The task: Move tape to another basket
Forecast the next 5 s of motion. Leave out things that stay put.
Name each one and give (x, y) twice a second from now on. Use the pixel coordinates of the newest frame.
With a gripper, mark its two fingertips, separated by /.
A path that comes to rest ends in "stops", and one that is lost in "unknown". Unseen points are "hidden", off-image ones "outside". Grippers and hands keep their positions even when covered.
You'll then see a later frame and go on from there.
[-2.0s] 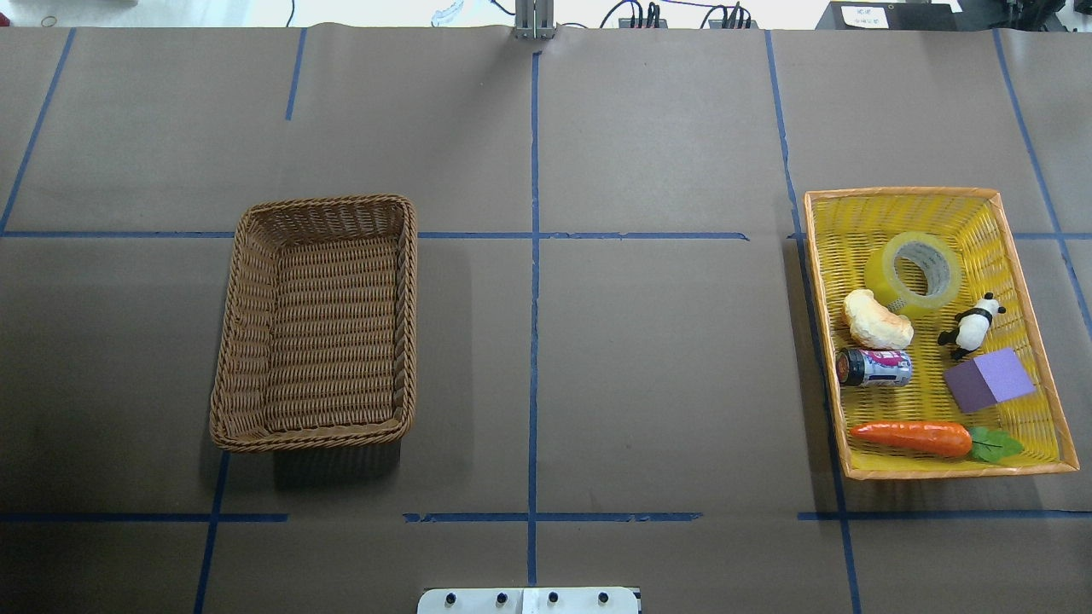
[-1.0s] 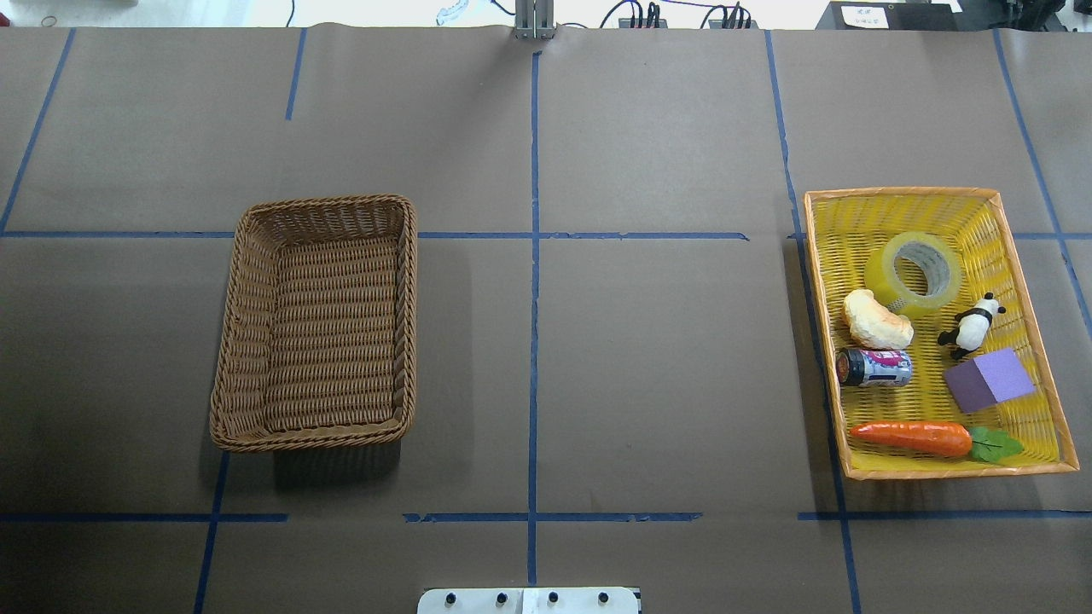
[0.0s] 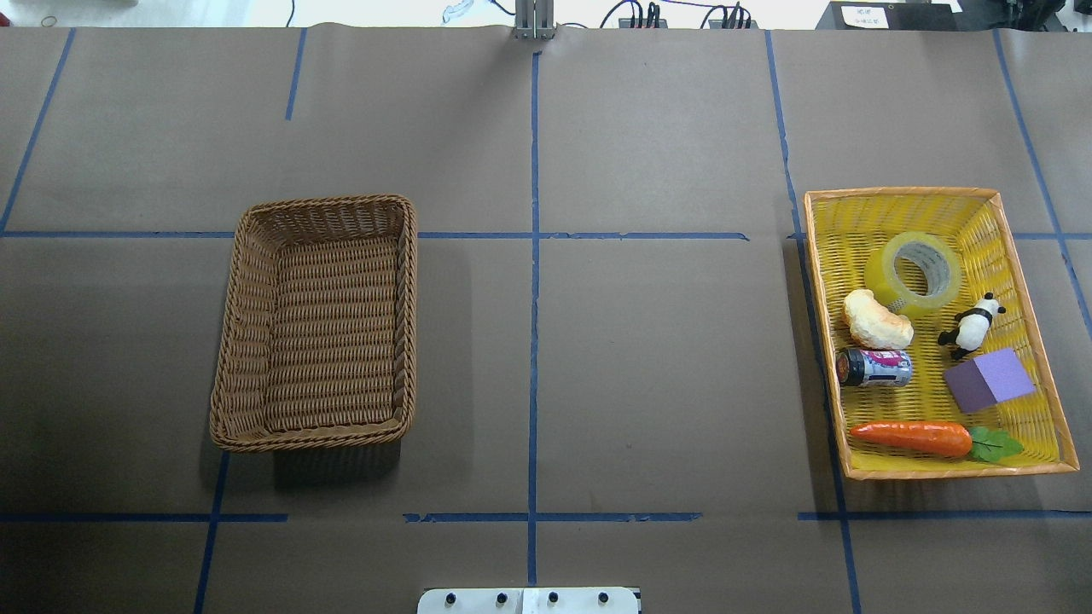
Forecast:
yellow tape roll: (915, 271) (915, 271) (915, 271) (915, 271) (915, 271) (915, 271) (914, 269) (913, 267) (914, 233) (858, 197) (769, 188)
robot's right gripper: outside (1089, 162)/outside (1019, 183)/(1080, 182) (952, 212)/(1012, 204) (917, 241)/(974, 233) (909, 268)/(965, 260) (910, 275)/(959, 268) (927, 270)/(939, 269) (939, 236)/(952, 235) (888, 184)/(901, 185) (781, 199)/(793, 204)

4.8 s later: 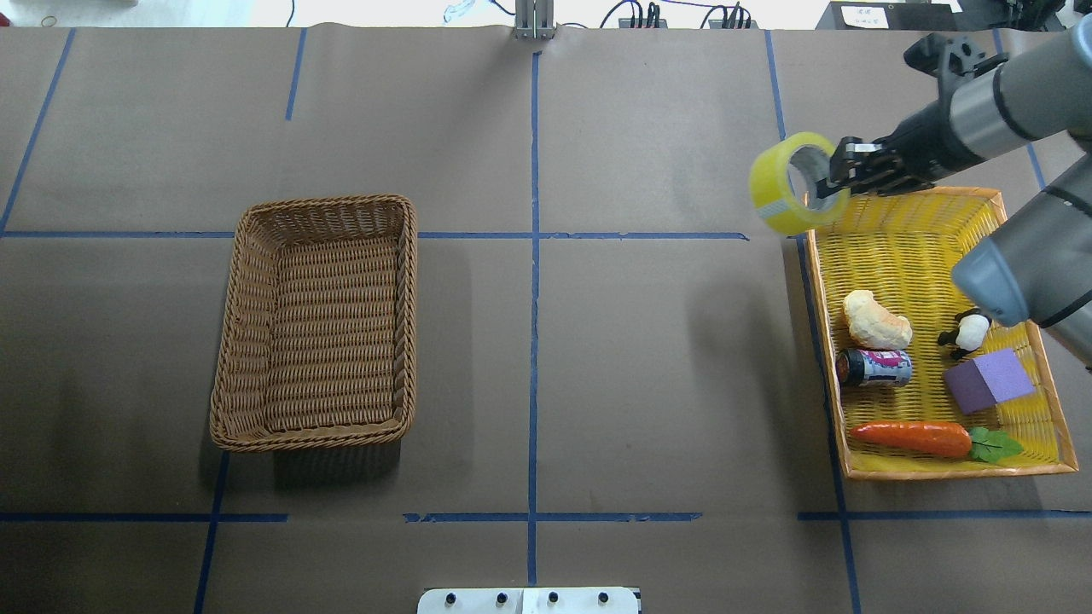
yellow tape roll: (797, 182) (729, 196) (674, 219) (615, 262) (579, 294) (545, 325) (512, 355) (498, 369) (488, 377) (481, 385) (479, 387)
robot's left gripper: outside outside/(56, 183) (196, 239)/(247, 204) (260, 258)/(295, 199) (307, 263)/(318, 183) (382, 285)/(387, 197) (430, 325)/(436, 237) (459, 352)/(465, 265) (464, 357)/(470, 269) (469, 371)/(477, 285) (474, 370)/(482, 290)
robot's right gripper: (819, 191)/(831, 195) (746, 210)/(758, 216) (691, 238)/(701, 246) (625, 282)/(632, 292) (599, 316)/(603, 327) (567, 354)/(571, 365) (524, 383)/(529, 394) (505, 391)/(511, 403) (493, 404)/(499, 415) stops

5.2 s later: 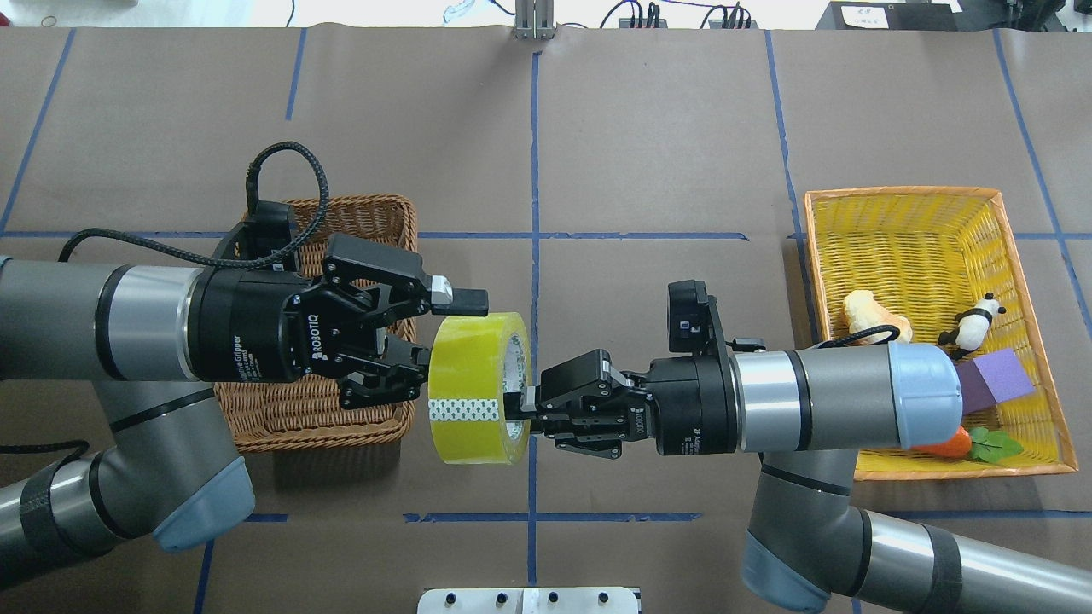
yellow tape roll: (479, 387) (478, 377) (467, 373) (424, 342) (374, 301) (338, 288) (304, 298) (290, 310) (294, 311) (333, 302) (336, 297)
robot's left gripper: (477, 368)/(485, 296) (491, 345)/(493, 325) (485, 347)/(487, 327) (438, 314)/(440, 294) (396, 272)/(404, 255) (367, 260)/(378, 248) (335, 280)/(348, 272) (318, 312)/(333, 308) (321, 310)/(336, 307) (311, 302)/(349, 293) (266, 288)/(336, 274)
robot's right gripper: (490, 409)/(496, 421) (495, 394)/(514, 436) (501, 391)/(522, 439) (549, 322)/(568, 373) (667, 186)/(705, 237) (789, 153)/(838, 183) (913, 152)/(973, 154) (1025, 158)/(1088, 138) outside outside outside

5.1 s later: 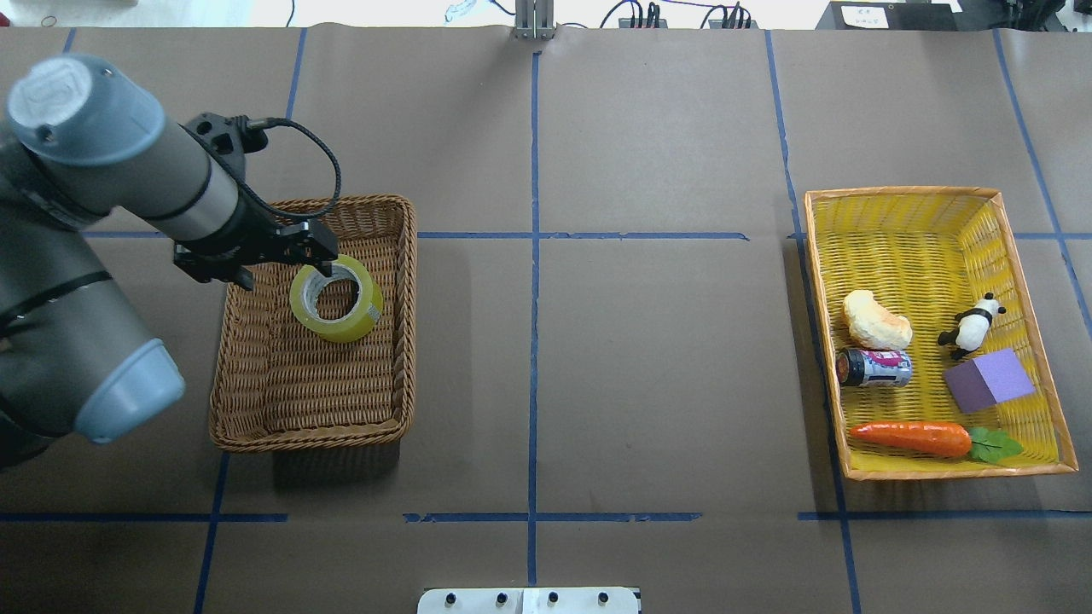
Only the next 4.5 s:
robot's left gripper: (254, 283)/(326, 271) (151, 239)/(232, 242) (9, 211)/(92, 223) outside outside outside outside stops

